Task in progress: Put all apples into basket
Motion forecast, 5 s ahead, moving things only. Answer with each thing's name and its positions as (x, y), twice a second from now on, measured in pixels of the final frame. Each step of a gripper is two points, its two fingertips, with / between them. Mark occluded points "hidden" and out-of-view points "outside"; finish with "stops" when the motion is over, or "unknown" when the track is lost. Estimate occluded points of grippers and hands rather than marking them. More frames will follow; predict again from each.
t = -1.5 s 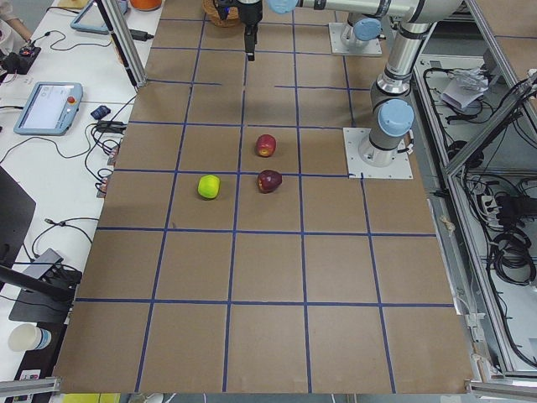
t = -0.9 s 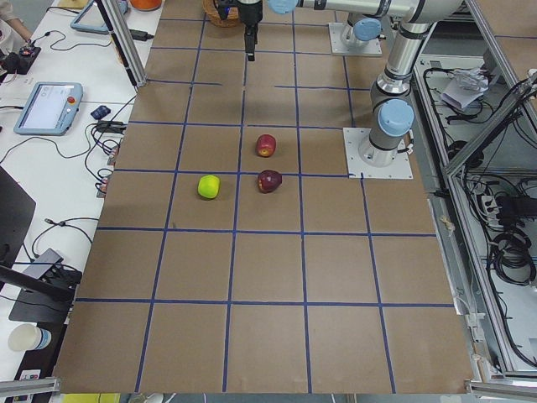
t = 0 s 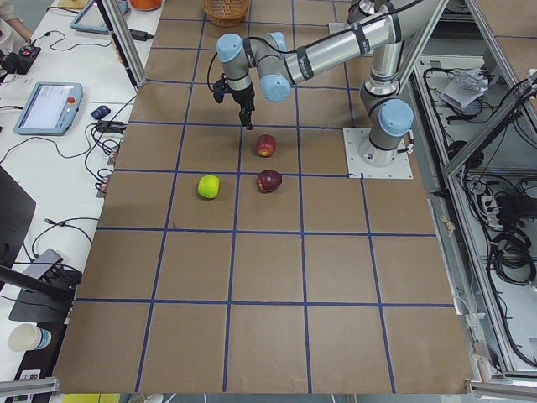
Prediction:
red-yellow apple: (266, 145) (266, 145) (266, 145) (265, 138) (263, 114) (261, 92) (262, 75) (261, 69) (259, 73) stops
robot's left gripper: (250, 129)/(252, 111) (256, 142)/(258, 126) (261, 149)/(262, 133) (265, 153)/(266, 137) (261, 142)/(262, 130) (261, 97)/(259, 85) (263, 74)/(262, 63) (259, 74)/(260, 63) (250, 82)/(252, 67) (244, 114)/(249, 100) (250, 160)/(253, 141)
robot's right gripper: outside outside outside outside outside outside outside outside outside (261, 7)/outside (254, 42)/(257, 31)

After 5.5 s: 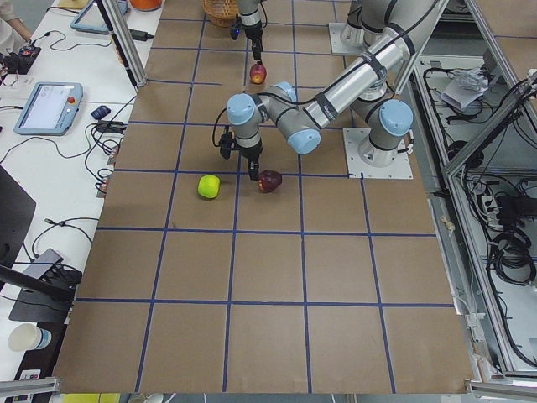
red-yellow apple: (258, 74) (257, 73) (257, 73) (257, 72) hidden hidden hidden hidden (227, 4) stops
dark red apple: (269, 181) (269, 180) (269, 180) (267, 173) (261, 150) (254, 128) (251, 106) (257, 87) (263, 72) stops
robot's left gripper: (257, 179)/(256, 159) (261, 186)/(259, 166) (266, 187)/(264, 167) (271, 188)/(268, 168) (272, 187)/(271, 170) (256, 162)/(259, 146) (252, 105)/(255, 91) (261, 82)/(262, 68) (264, 82)/(265, 69) (262, 83)/(263, 68) (247, 87)/(250, 71)
robot's right gripper: (260, 66)/(261, 54) (257, 76)/(259, 64) (259, 80)/(261, 69) (257, 73)/(257, 65) (244, 28)/(246, 19) outside outside (227, 7)/outside (228, 8)/outside outside (233, 5)/outside

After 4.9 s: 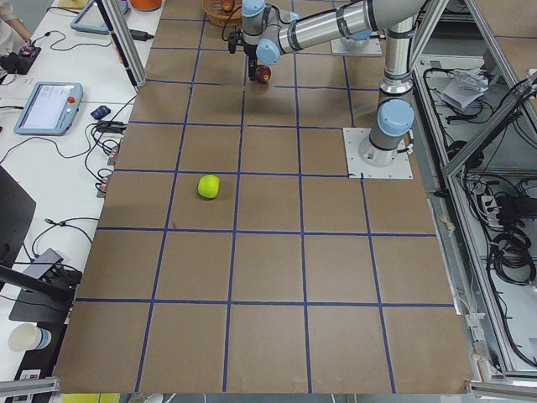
green apple: (209, 186) (209, 186) (209, 186) (209, 186) (209, 186) (209, 186) (210, 185) (217, 159) (227, 127) (240, 101) (250, 82)
robot's left gripper: (252, 82)/(254, 66) (235, 119)/(239, 102) (220, 154)/(225, 135) (209, 176)/(214, 157) (205, 188)/(209, 169) (205, 194)/(210, 175) (209, 197)/(213, 178) (213, 175)/(217, 157) (227, 138)/(230, 120) (241, 114)/(243, 97) (252, 88)/(252, 73)
robot's right gripper: outside (234, 27)/(240, 18) (235, 55)/(246, 45) (238, 67)/(252, 58) (246, 73)/(260, 64) (248, 76)/(262, 67) (252, 80)/(266, 70) (256, 86)/(269, 76) (254, 84)/(265, 76) (241, 56)/(253, 49) (232, 6)/outside

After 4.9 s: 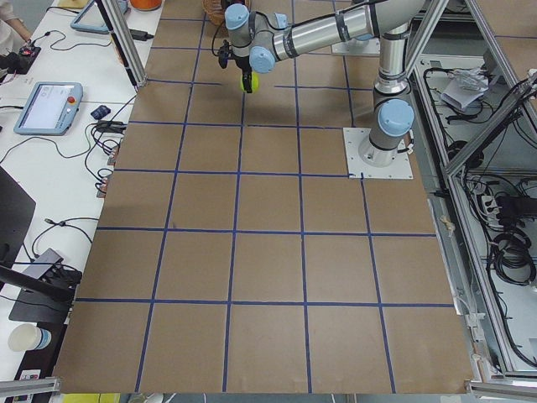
robot's left gripper: (250, 93)/(250, 78) (256, 81)/(255, 68) (258, 83)/(257, 70) (252, 79)/(252, 64) (237, 64)/(237, 49) (246, 60)/(246, 44) (253, 60)/(251, 43) (256, 56)/(254, 40) (257, 56)/(255, 40) (257, 56)/(255, 39) (263, 62)/(262, 46)
robot's right gripper: (232, 19)/(243, 13) outside outside outside outside outside outside (233, 24)/(239, 13) (243, 56)/(247, 45) (250, 69)/(254, 59) (256, 77)/(259, 67)

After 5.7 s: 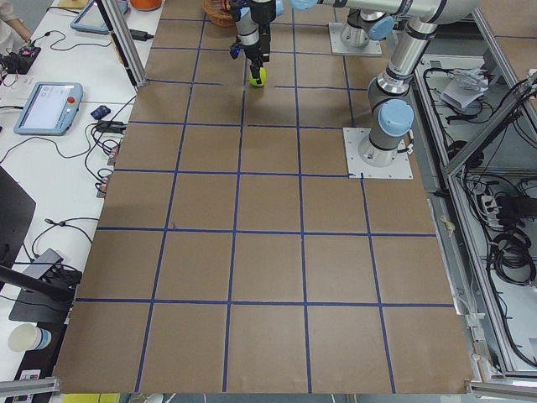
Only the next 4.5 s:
green apple: (258, 76) (248, 62) (239, 47) (228, 11) (226, 2) (227, 4) stops
robot's right gripper: (259, 85)/(262, 74) (258, 87)/(260, 77) (242, 63)/(245, 53) (227, 15)/(230, 4) outside (230, 7)/outside (232, 9)/outside outside outside outside

